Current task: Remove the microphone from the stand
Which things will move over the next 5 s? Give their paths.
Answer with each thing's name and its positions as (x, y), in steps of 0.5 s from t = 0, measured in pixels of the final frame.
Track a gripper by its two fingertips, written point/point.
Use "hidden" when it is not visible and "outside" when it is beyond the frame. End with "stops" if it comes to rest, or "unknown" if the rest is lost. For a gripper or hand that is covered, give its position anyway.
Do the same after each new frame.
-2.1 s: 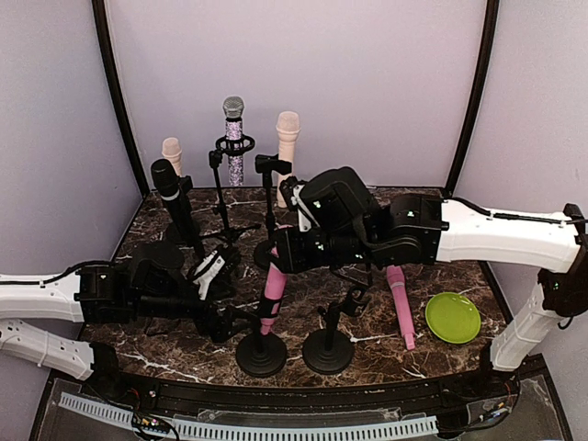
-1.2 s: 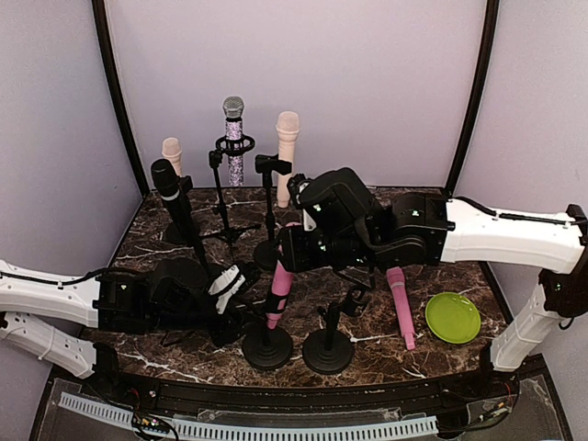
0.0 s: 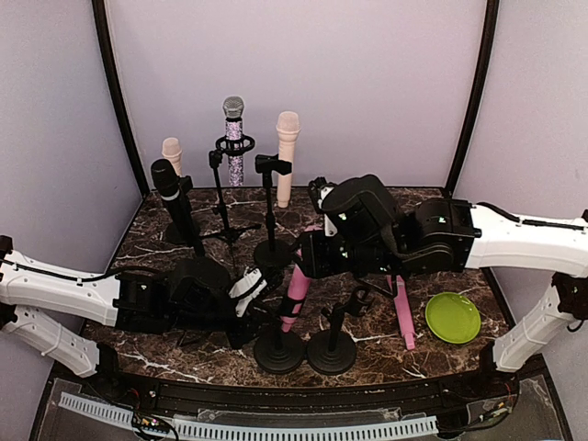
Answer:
pink microphone: (300, 278) (302, 280) (303, 281) (303, 279) (304, 276) (309, 274) (313, 273) (316, 272) (318, 271) stops
robot's left gripper: (275, 314)/(280, 322) (276, 316)/(280, 324) (276, 317)/(280, 326) (276, 314)/(281, 322) (278, 313)/(283, 321) (281, 315)/(285, 324) (286, 314)/(290, 323) stops
robot's right gripper: (291, 251)/(311, 248) (292, 255)/(310, 250) (293, 258)/(310, 252) (296, 249)/(315, 246) (296, 244)/(315, 242) (304, 247)/(321, 243) (305, 245)/(321, 240) (312, 240)/(329, 238) (316, 237)/(333, 237) (313, 241)/(328, 238) (317, 234)/(334, 233)

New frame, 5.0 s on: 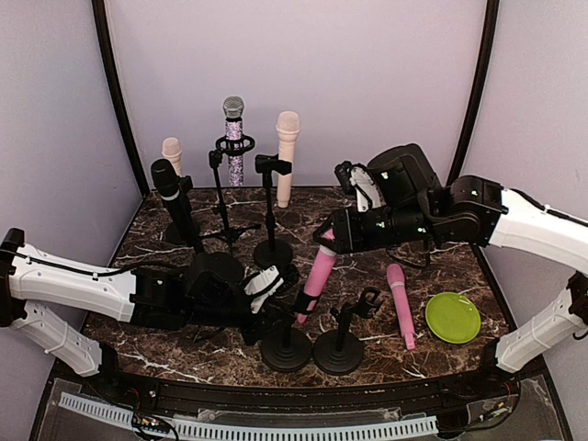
pink microphone: (321, 267) (322, 266) (329, 255) (359, 224) (382, 231) (387, 274) (391, 311) (383, 309) (374, 310) (374, 308) (376, 306)
robot's left gripper: (289, 313)/(293, 322) (289, 313)/(294, 322) (289, 315)/(293, 323) (286, 315)/(291, 325) (286, 286)/(302, 315) (268, 254)/(293, 279) (260, 268)/(285, 289) (257, 272)/(282, 293) (245, 272)/(270, 291) (237, 275)/(261, 294) (235, 277)/(261, 295)
robot's right gripper: (317, 234)/(334, 233) (319, 231)/(336, 231) (325, 222)/(342, 221) (360, 181)/(377, 184) (402, 184)/(421, 187) (393, 252)/(411, 250) (379, 277)/(396, 274) (367, 270)/(383, 268) (354, 277)/(370, 274) (356, 277)/(373, 274) (357, 275)/(379, 271)

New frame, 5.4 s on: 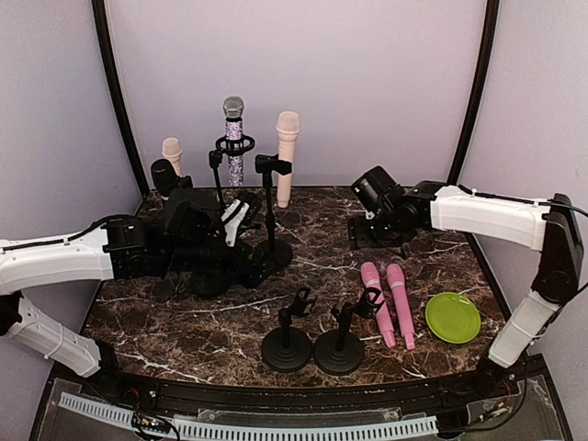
cream microphone: (286, 157) (286, 157) (286, 157) (285, 158) (293, 160) (314, 162) (325, 157) (321, 153) (321, 153) (321, 153) (321, 148)
tall black microphone stand: (272, 218) (272, 218) (272, 218) (272, 218) (277, 223) (288, 231) (289, 229) (279, 229) stops
robot's left gripper: (251, 250)/(279, 265) (273, 240)/(298, 255) (255, 264)/(277, 278) (246, 271)/(268, 284) (242, 272)/(265, 285) (238, 267)/(262, 280) (260, 260)/(283, 276) (259, 250)/(284, 265) (271, 258)/(283, 268) (277, 264)/(283, 269) (274, 262)/(278, 267)
robot's right gripper: (352, 240)/(380, 238) (319, 167)/(351, 173) (271, 136)/(303, 137) (269, 138)/(289, 137) (274, 138)/(292, 138) (305, 136)/(324, 139) (315, 124)/(332, 130) (317, 116)/(332, 124) (319, 116)/(334, 126) (319, 116)/(334, 126) (323, 111)/(340, 122)

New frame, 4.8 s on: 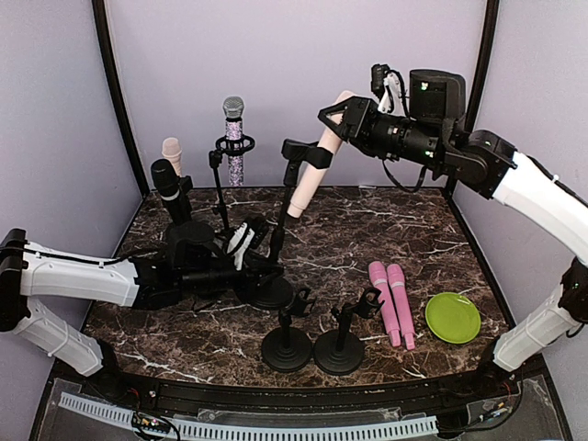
cream microphone: (322, 152) (321, 140) (294, 114) (281, 101) (274, 93) (271, 89) (273, 89) (282, 93) (287, 76) (278, 76) (269, 78)
tall black microphone stand: (278, 232) (277, 222) (263, 197) (256, 188) (253, 183) (252, 181) (252, 181) (257, 186) (259, 184) (253, 183) (247, 180)
robot's left gripper: (276, 264)/(281, 268) (273, 261)/(277, 265) (268, 231)/(272, 234) (262, 223)/(264, 225) (264, 223)/(266, 225) (262, 221)/(264, 224) (262, 222)/(264, 224) (267, 231)/(269, 234) (272, 231)/(270, 236) (268, 231)/(268, 236) (259, 218)/(261, 223)
robot's right gripper: (322, 114)/(337, 124) (346, 90)/(373, 112) (339, 132)/(369, 149) (270, 192)/(294, 195) (243, 185)/(259, 186) (243, 179)/(258, 180) (245, 185)/(260, 186) (252, 192)/(262, 192) (259, 192)/(265, 190) (277, 184)/(295, 180) (261, 199)/(289, 199)

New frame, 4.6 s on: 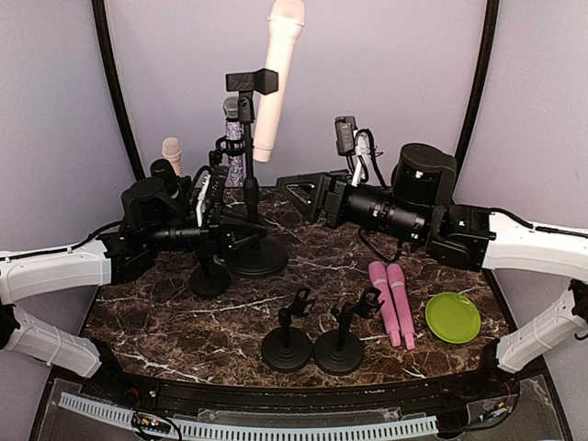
cream microphone: (276, 76) (267, 78) (269, 82) (272, 83) (284, 86) (302, 88) (299, 87) (290, 86) (283, 85) stops
robot's left gripper: (265, 227)/(266, 232) (258, 219)/(261, 223) (258, 221)/(260, 225) (259, 222)/(261, 226) (260, 228)/(262, 232) (267, 231)/(266, 236) (268, 231)/(268, 235) (262, 218)/(264, 222) stops
robot's right gripper: (277, 184)/(297, 181) (252, 198)/(282, 200) (237, 200)/(262, 202) (232, 186)/(254, 186) (239, 191)/(251, 189) (250, 194)/(257, 191) (254, 196)/(270, 189) (265, 190)/(284, 187) (242, 192)/(257, 192) (252, 186)/(265, 187) (243, 182)/(256, 183)

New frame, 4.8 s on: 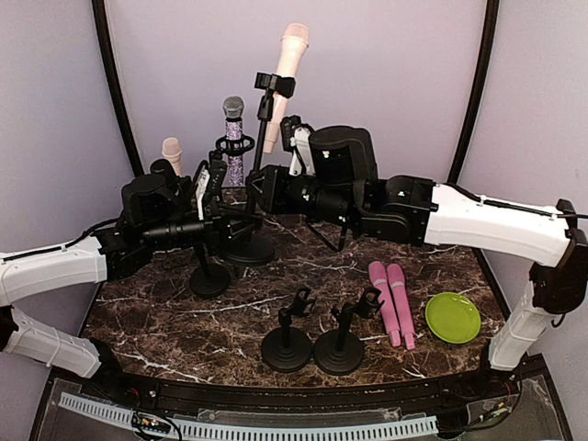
cream microphone: (283, 86) (277, 84) (282, 87) (298, 87) (302, 82) (286, 81) (271, 80) (269, 79) (278, 78) (288, 78) (275, 98)
tall black microphone stand: (255, 178) (253, 176) (254, 179) (261, 184) (262, 185) (255, 181) (248, 177) (246, 177) (250, 180) (254, 184) (250, 192)
robot's left gripper: (259, 218)/(261, 222) (258, 216)/(260, 220) (258, 218)/(260, 221) (265, 227)/(265, 232) (266, 232)/(265, 237) (254, 216)/(255, 221) (251, 216)/(253, 219) (251, 216)/(253, 219) (254, 220)/(256, 223) (260, 228)/(259, 233) (263, 231)/(262, 236)
robot's right gripper: (246, 183)/(259, 184) (240, 180)/(253, 180) (244, 182)/(255, 182) (253, 190)/(261, 187) (255, 196)/(266, 191) (271, 181)/(293, 183) (232, 181)/(253, 182) (236, 184)/(254, 184) (241, 185)/(252, 184) (247, 193)/(254, 190) (261, 199)/(271, 193)

